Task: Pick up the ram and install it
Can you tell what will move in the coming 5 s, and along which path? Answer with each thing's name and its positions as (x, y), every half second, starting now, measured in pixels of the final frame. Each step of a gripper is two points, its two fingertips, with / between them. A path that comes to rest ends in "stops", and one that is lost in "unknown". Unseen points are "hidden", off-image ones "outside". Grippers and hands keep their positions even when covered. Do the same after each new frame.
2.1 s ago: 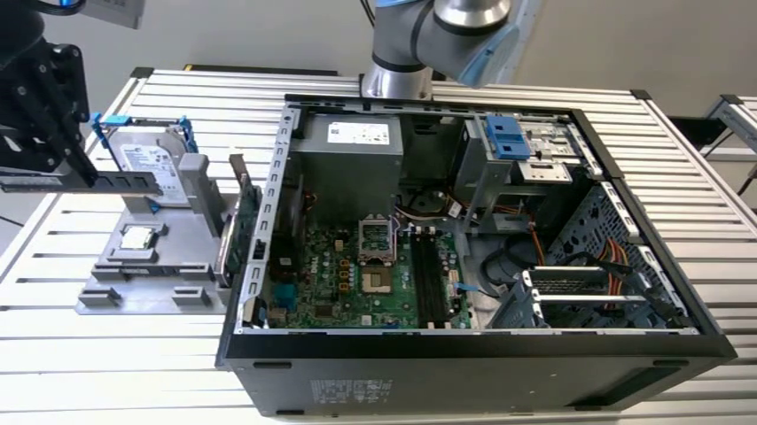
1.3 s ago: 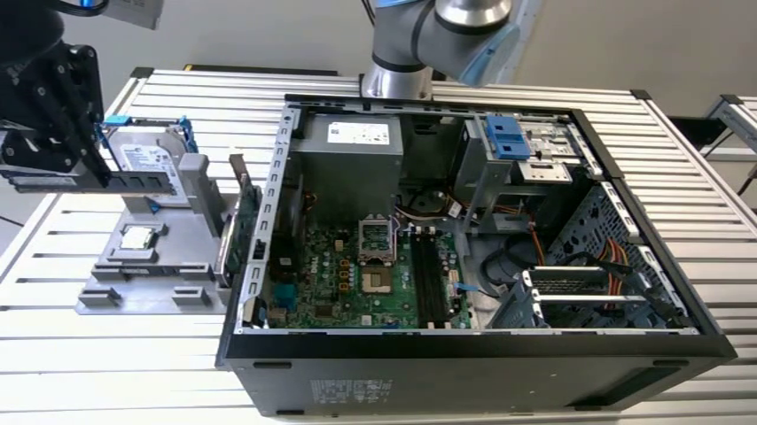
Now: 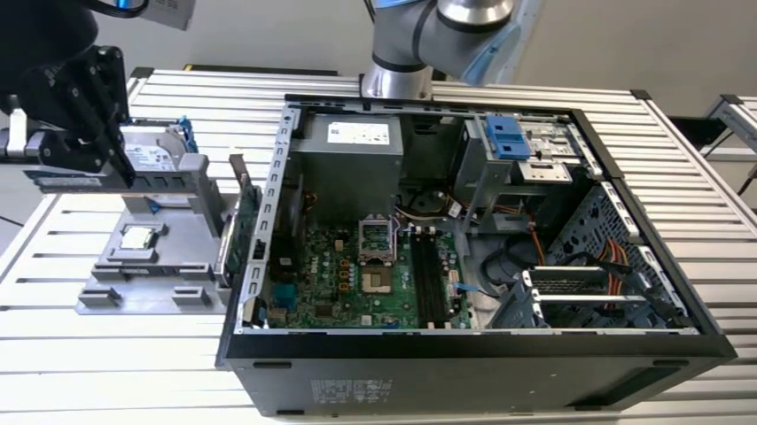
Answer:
black RAM stick: (112, 183) (121, 183) (130, 183) (139, 183) (147, 183) (154, 183) (162, 183) (169, 183) (175, 184) (180, 184) (186, 184)
gripper: (123, 181)/(123, 181) (132, 181)/(132, 181) (141, 181)/(141, 181) (150, 181)/(150, 181) (158, 182)/(158, 182) (165, 182)/(165, 182) (172, 182)/(172, 182) (179, 182)/(179, 182) (185, 182)/(185, 182) (190, 182)/(190, 182) (196, 182)/(196, 182)

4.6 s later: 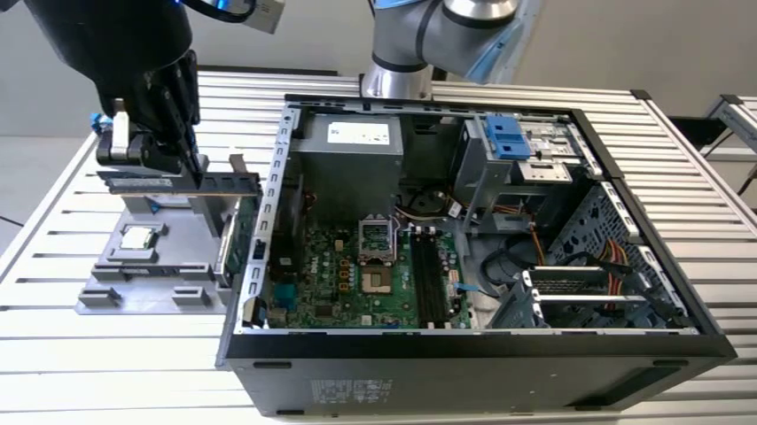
black RAM stick: (181, 184) (187, 184) (194, 184) (199, 184) (204, 184) (209, 184) (214, 184) (219, 184) (225, 184) (232, 184) (241, 184)
gripper: (191, 182)/(191, 182) (198, 182)/(198, 182) (204, 182)/(204, 182) (210, 182)/(210, 182) (215, 182)/(215, 182) (220, 183)/(220, 183) (225, 183)/(225, 183) (231, 183)/(231, 183) (235, 183)/(235, 183) (243, 183)/(243, 183) (250, 183)/(250, 183)

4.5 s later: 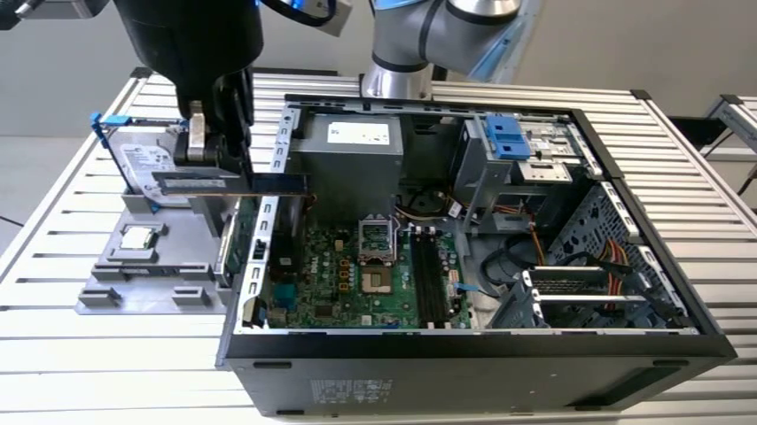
black RAM stick: (232, 184) (241, 184) (251, 184) (260, 184) (270, 184) (276, 185) (282, 185) (290, 185) (301, 185) (311, 185) (323, 185)
gripper: (243, 183)/(243, 183) (250, 183)/(250, 183) (260, 183)/(260, 183) (271, 183)/(271, 183) (279, 184)/(279, 184) (286, 184)/(286, 184) (291, 184)/(291, 184) (297, 184)/(297, 184) (307, 184)/(307, 184) (320, 184)/(320, 184) (333, 184)/(333, 184)

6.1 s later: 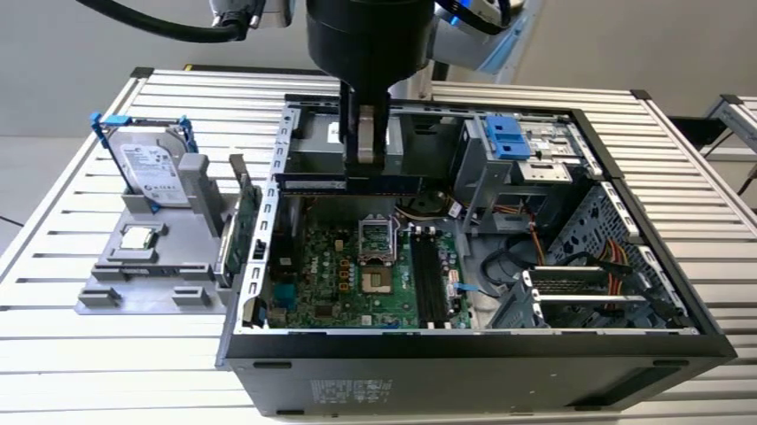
black RAM stick: (349, 185) (359, 185) (369, 185) (380, 185) (390, 185) (397, 185) (403, 185) (409, 185) (415, 185) (422, 185) (427, 185)
gripper: (359, 185)/(359, 185) (371, 185)/(371, 185) (382, 185)/(382, 185) (392, 185)/(392, 185) (401, 185)/(401, 185) (406, 185)/(406, 185) (412, 186)/(412, 186) (418, 186)/(418, 186) (424, 186)/(424, 186) (429, 186)/(429, 186) (434, 186)/(434, 186)

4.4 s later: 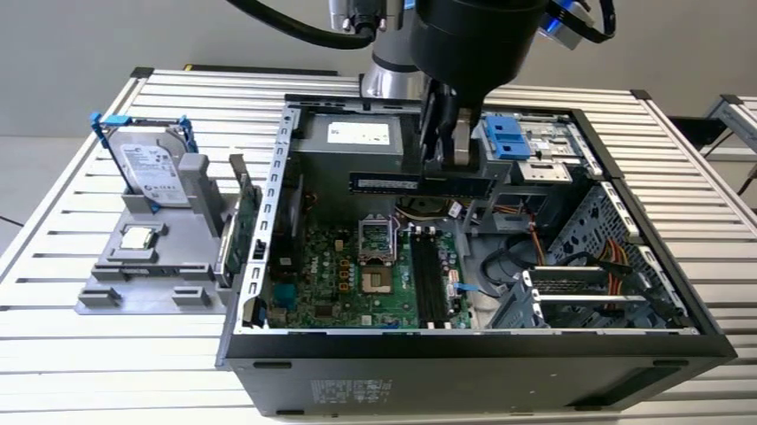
black RAM stick: (421, 185) (426, 185) (431, 185) (434, 185) (438, 185) (441, 185) (444, 185) (448, 185) (452, 185) (456, 185) (460, 185)
gripper: (428, 186)/(428, 186) (434, 186)/(434, 186) (438, 186)/(438, 186) (442, 186)/(442, 186) (446, 186)/(446, 186) (449, 186)/(449, 186) (451, 186)/(451, 186) (453, 186)/(453, 186) (457, 186)/(457, 186) (463, 186)/(463, 186) (468, 185)/(468, 185)

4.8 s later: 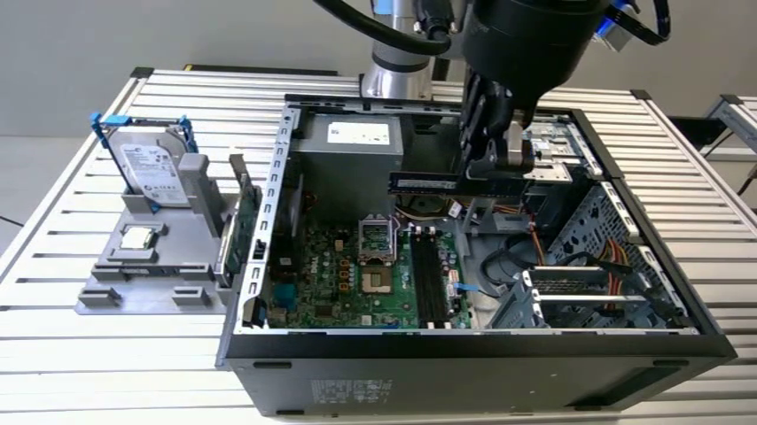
black RAM stick: (459, 185) (462, 184) (465, 182) (468, 180) (468, 178) (469, 178) (470, 176) (471, 175) stops
gripper: (466, 186)/(466, 186) (470, 185)/(470, 185) (472, 183)/(472, 183) (473, 180)/(473, 180) (474, 179)/(474, 179) (474, 178)/(474, 178) (475, 177)/(475, 177) (476, 176)/(476, 176) (477, 174)/(477, 174) stops

